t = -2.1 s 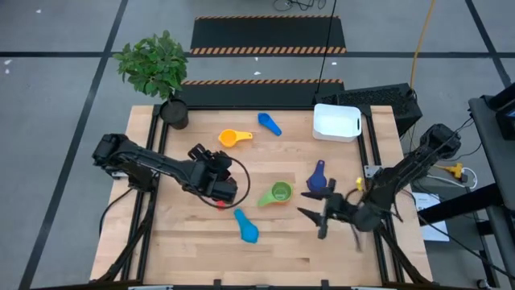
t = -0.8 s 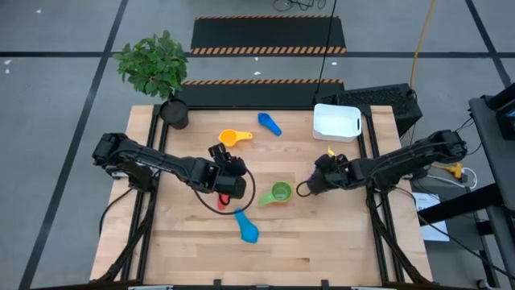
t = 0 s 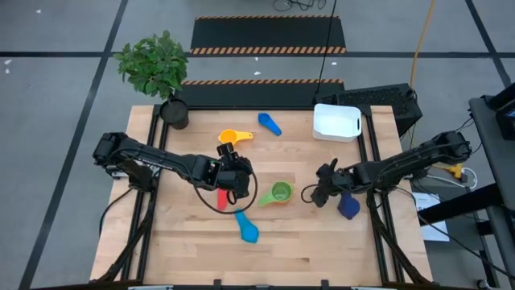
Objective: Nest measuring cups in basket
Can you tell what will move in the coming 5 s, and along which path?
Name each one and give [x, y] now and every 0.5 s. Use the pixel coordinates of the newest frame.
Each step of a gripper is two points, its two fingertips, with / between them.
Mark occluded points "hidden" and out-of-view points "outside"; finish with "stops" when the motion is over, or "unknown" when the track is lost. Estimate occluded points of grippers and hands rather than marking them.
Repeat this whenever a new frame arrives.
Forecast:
dark blue measuring cup: [348, 204] [348, 204] [348, 204] [348, 204] [349, 204] [350, 205] hidden hidden hidden [330, 208] [324, 210]
robot's right gripper: [312, 191]/[321, 185] [332, 182]/[342, 175] [337, 184]/[348, 178] [330, 189]/[340, 183] [312, 197]/[319, 189] [325, 207]/[330, 197] [331, 211]/[330, 199] [334, 211]/[333, 201] [333, 209]/[332, 203] [319, 210]/[318, 204] [306, 218]/[304, 211]

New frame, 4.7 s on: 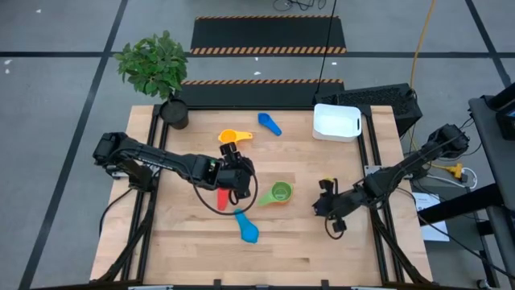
dark blue measuring cup: [330, 208] [319, 211] [319, 209] [316, 212] [315, 216] [315, 219] [315, 220] [315, 221] [312, 223] [308, 212] [288, 194]
robot's left gripper: [248, 158]/[252, 170] [253, 163]/[256, 175] [268, 177]/[269, 190] [280, 185]/[279, 205] [292, 203]/[286, 221] [300, 204]/[295, 223] [311, 211]/[305, 230] [316, 219]/[308, 237] [313, 227]/[310, 234] [314, 219]/[313, 220] [299, 200]/[299, 200]
robot's right gripper: [313, 214]/[312, 207] [305, 218]/[303, 211] [305, 217]/[302, 210] [305, 216]/[302, 209] [312, 223]/[307, 215] [314, 230]/[309, 222] [314, 230]/[309, 222] [313, 230]/[308, 222] [312, 229]/[307, 221] [310, 219]/[305, 208] [319, 210]/[317, 191]

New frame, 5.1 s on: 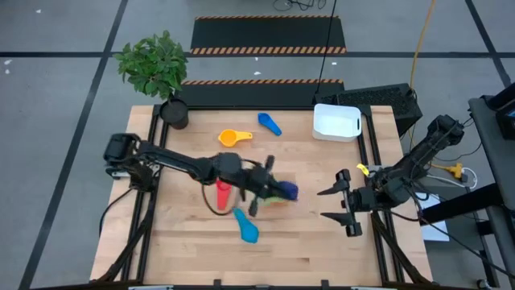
dark blue measuring cup: [284, 190] [267, 180] [266, 184] [266, 184] [267, 184] [267, 184] [271, 183] [276, 184] [280, 192] [277, 198] [274, 198]
robot's left gripper: [291, 195]/[291, 195] [263, 179]/[263, 179] [261, 190]/[261, 190] [262, 189]/[262, 189] [263, 188]/[263, 189] [263, 188]/[263, 189] [267, 182]/[266, 191] [263, 168]/[262, 181] [257, 176]/[254, 187] [257, 178]/[252, 199] [255, 181]/[252, 198]
robot's right gripper: [320, 212]/[317, 193] [297, 205]/[298, 188] [281, 204]/[282, 190] [271, 201]/[273, 188] [271, 201]/[272, 190] [271, 196]/[271, 195] [273, 195]/[273, 195] [283, 193]/[283, 193] [292, 206]/[292, 206] [290, 206]/[290, 206] [288, 206]/[288, 206]

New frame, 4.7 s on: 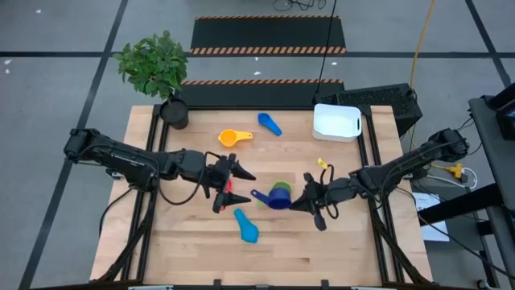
dark blue measuring cup: [274, 198] [274, 198] [274, 198] [275, 199] [275, 200] [276, 201] [281, 201] [285, 200] [284, 198] stops
robot's left gripper: [256, 179]/[252, 200] [255, 182]/[252, 197] [258, 183]/[256, 197] [262, 187]/[260, 201] [259, 195]/[258, 201] [258, 200]/[258, 200] [261, 198]/[261, 198] [273, 214]/[273, 214] [275, 215]/[275, 216] [272, 211]/[272, 211] [273, 210]/[274, 210]
robot's right gripper: [288, 207]/[288, 207] [288, 206]/[288, 206] [288, 206]/[288, 206] [288, 206]/[288, 206] [289, 209]/[289, 209] [290, 210]/[289, 208] [297, 200]/[297, 190] [306, 199]/[308, 189] [320, 211]/[320, 201] stops

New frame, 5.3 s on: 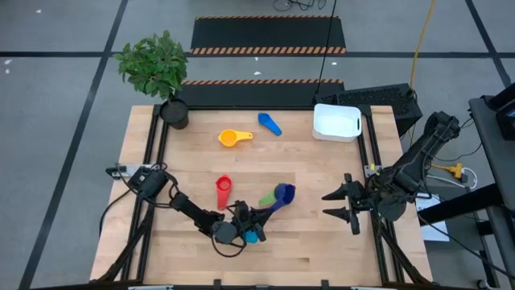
robot's left gripper: [273, 209]/[274, 209] [271, 207]/[274, 211] [256, 200]/[265, 207] [270, 205]/[283, 221] [276, 195]/[288, 212] [272, 196]/[282, 215] [267, 191]/[278, 209] [270, 201]/[275, 211] [271, 204]/[275, 211] [266, 198]/[274, 212] [246, 183]/[254, 197]

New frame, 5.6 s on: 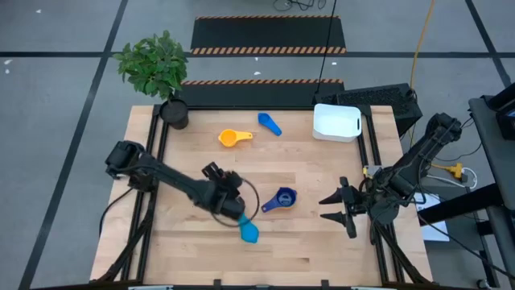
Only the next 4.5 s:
yellow measuring cup: [233, 137] [233, 137] hidden [233, 138] [241, 144] [249, 150] [268, 171] [274, 191] [275, 219] [276, 268]
robot's left gripper: [228, 171]/[235, 180] [228, 150]/[235, 159] [228, 136]/[237, 147] [229, 133]/[236, 144] [235, 141]/[236, 144] [246, 153]/[246, 154] [267, 168]/[266, 168] [272, 189]/[272, 190] [276, 222]/[276, 222] [270, 274]/[270, 274]
robot's right gripper: [320, 214]/[319, 203] [319, 213]/[318, 201] [314, 201]/[314, 189] [309, 183]/[310, 171] [306, 172]/[309, 161] [308, 156]/[314, 145] [307, 159]/[312, 150] [298, 201]/[297, 190] [300, 229]/[296, 215] [308, 252]/[303, 238]

